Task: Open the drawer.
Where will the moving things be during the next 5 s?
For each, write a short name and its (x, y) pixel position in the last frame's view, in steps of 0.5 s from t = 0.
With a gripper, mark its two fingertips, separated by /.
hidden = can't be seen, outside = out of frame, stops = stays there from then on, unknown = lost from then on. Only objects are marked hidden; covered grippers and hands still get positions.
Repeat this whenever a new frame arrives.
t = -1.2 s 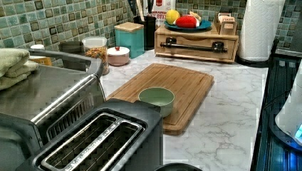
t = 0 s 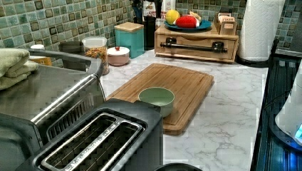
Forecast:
black robot gripper: (140, 23)/(158, 18) (154, 34)/(165, 27) (171, 42)/(174, 31) (175, 34)/(178, 25) (176, 34)/(179, 25) (178, 41)/(181, 31) (180, 47)/(183, 37) (183, 55)/(185, 44) (190, 65)/(191, 53) (192, 66)/(194, 56) (189, 68)/(190, 59)

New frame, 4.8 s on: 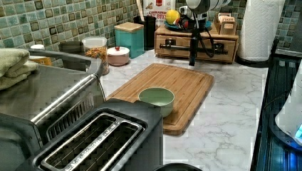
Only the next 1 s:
wooden drawer with black handle: (195, 47) (194, 49) (192, 55)
black robot gripper: (192, 66)/(193, 57) (185, 71)/(187, 63) (184, 82)/(186, 73)

